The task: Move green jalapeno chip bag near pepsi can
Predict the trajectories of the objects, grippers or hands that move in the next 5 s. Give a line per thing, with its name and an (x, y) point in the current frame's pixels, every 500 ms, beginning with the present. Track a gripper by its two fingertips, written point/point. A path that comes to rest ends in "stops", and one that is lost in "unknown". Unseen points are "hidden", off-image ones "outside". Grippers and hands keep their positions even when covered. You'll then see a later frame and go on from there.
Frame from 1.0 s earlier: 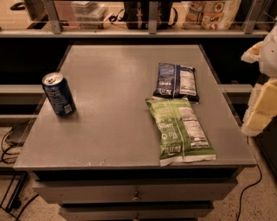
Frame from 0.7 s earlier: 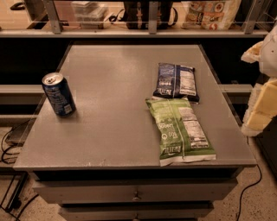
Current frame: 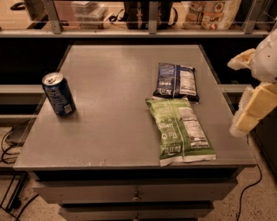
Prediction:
green jalapeno chip bag: (181, 131) (181, 131) (181, 131) (181, 131) (181, 131) (182, 128) (184, 120) (180, 111) (177, 102) (157, 94) (143, 88)
robot gripper: (229, 64)/(236, 133) (217, 72)/(223, 137) (213, 76)/(219, 139) (201, 88)/(199, 149) (189, 103)/(181, 160) (190, 108)/(181, 155) (193, 110)/(187, 136) (186, 104)/(181, 124) (178, 98)/(175, 112) (162, 87)/(159, 103) (149, 81)/(147, 98)

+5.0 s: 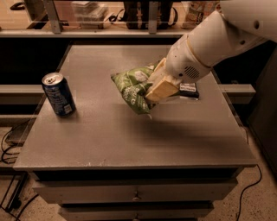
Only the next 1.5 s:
green jalapeno chip bag: (143, 88) (126, 93) (108, 99) (97, 103)
blue pepsi can: (59, 95) (56, 95) (52, 95) (50, 95)
robot gripper: (149, 81)/(147, 98) (132, 87)/(130, 103) (114, 93)/(114, 109) (103, 98)/(103, 112)

